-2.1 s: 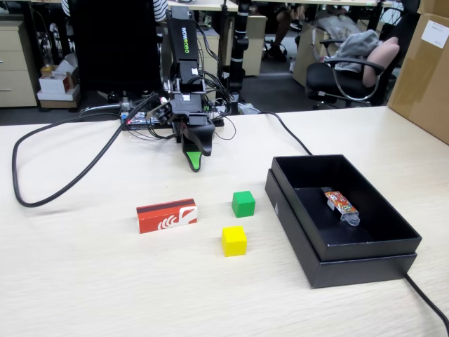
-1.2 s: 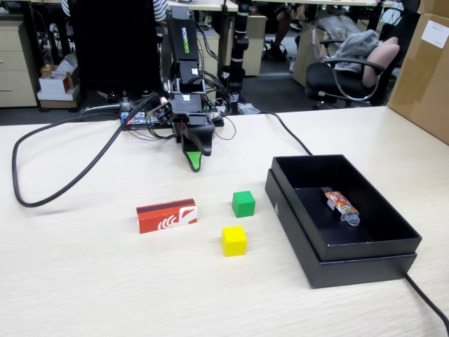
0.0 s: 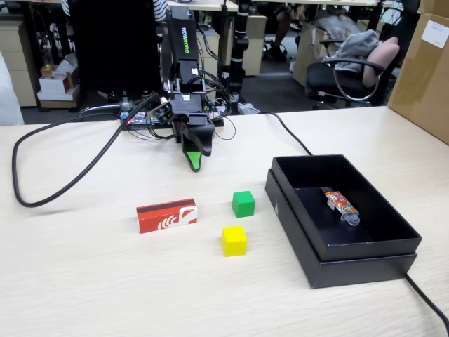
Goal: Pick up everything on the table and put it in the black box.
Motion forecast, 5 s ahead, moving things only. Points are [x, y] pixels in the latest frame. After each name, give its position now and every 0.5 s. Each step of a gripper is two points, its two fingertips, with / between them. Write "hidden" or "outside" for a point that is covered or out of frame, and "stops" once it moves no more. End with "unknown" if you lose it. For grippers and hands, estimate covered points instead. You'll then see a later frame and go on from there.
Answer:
green cube: [243, 204] [243, 204] [243, 204] [243, 204] [243, 204] [243, 204] [243, 204] [243, 193] [243, 165] [252, 151] [273, 155]
black robot gripper: [196, 171]/[207, 154] [196, 171]/[208, 154] [206, 152]/[217, 131] [222, 120]/[235, 94] [230, 142]/[247, 140] [233, 167]/[250, 174] [236, 189]/[250, 200] [237, 192]/[250, 204] [236, 163]/[249, 172] [244, 148]/[257, 155] [264, 153]/[279, 159]

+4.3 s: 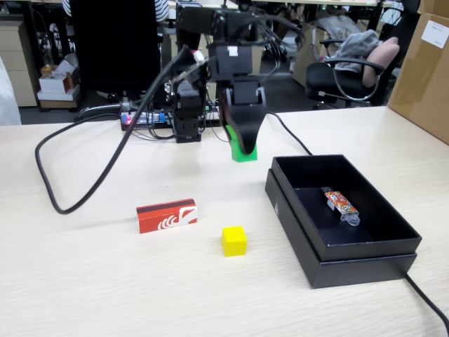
green cube: [243, 149] [265, 153] [286, 158] [299, 164] [297, 199] stops
small red and white carton: [167, 216] [167, 216] [167, 216] [167, 216] [167, 216] [167, 216] [167, 216] [167, 216] [166, 212] [182, 181] [295, 109]
black robot gripper: [236, 146]/[248, 153] [256, 151]/[270, 157] [277, 156]/[293, 161] [289, 161]/[307, 166] [288, 162]/[312, 163] [225, 143]/[247, 128] [173, 183]/[181, 190] [163, 206]/[165, 218] [160, 213]/[159, 225] [175, 184]/[175, 194] [278, 117]/[295, 119]

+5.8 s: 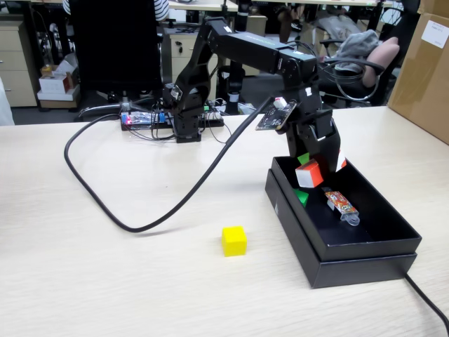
small red and white carton: [321, 168] [320, 202] stops
yellow cube: [234, 241] [234, 241] [234, 241] [234, 241] [234, 241] [234, 241] [234, 240] [232, 234] [238, 206] [286, 157] [315, 140]
black robot gripper: [307, 172]/[330, 176] [301, 170]/[328, 171] [276, 139]/[303, 129] [223, 158]/[242, 161] [223, 186]/[241, 197] [229, 215]/[247, 231] [228, 235]/[242, 252] [226, 234]/[236, 248] [232, 207]/[243, 220] [279, 162]/[296, 168] [310, 136]/[334, 135]

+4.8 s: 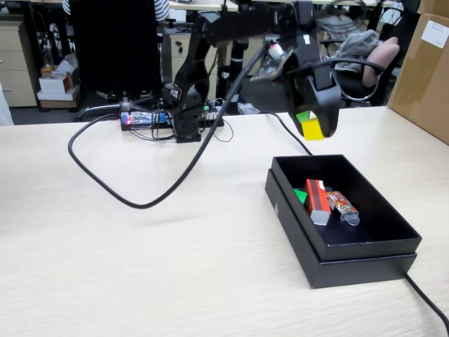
yellow cube: [315, 127] [316, 158] [316, 190] stops
black robot gripper: [307, 135]/[328, 136] [313, 138]/[341, 133] [319, 141]/[354, 129] [274, 145]/[302, 135] [229, 149]/[250, 141] [212, 157]/[229, 148] [200, 170]/[216, 159] [198, 174]/[213, 159] stops

